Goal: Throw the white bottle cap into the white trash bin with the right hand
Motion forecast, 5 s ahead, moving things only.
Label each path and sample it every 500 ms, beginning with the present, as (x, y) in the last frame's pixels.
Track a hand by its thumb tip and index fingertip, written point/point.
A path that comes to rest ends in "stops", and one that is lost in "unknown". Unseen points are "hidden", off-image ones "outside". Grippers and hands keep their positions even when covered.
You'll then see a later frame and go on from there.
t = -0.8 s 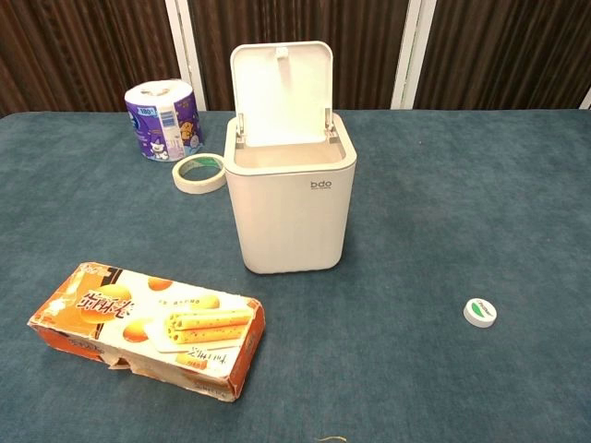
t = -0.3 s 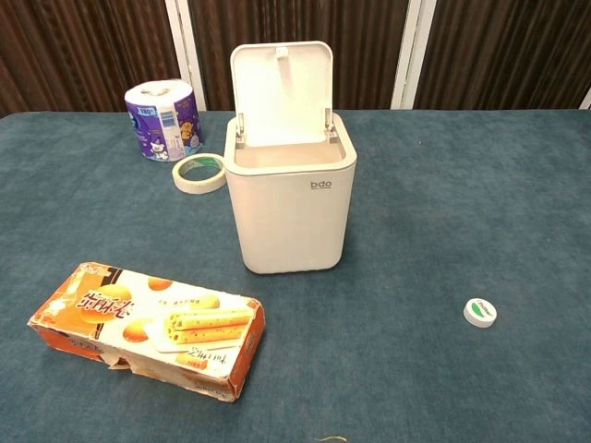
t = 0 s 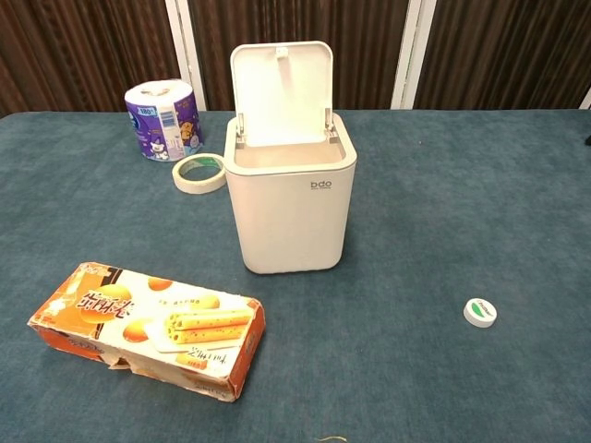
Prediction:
white bottle cap: (480, 313) (480, 313) (480, 313) (480, 313) (481, 314) (481, 315) (484, 303) (483, 229) (416, 122) (313, 119) hidden
robot hand: outside (570, 285)/(516, 221) (536, 306)/(495, 258) (516, 324)/(481, 284) (499, 328)/(475, 296) (493, 330)/(472, 300) (493, 319)/(475, 288) (488, 250)/(476, 211) (418, 145)/(411, 101) (321, 137)/(308, 95) (390, 141)/(361, 66)

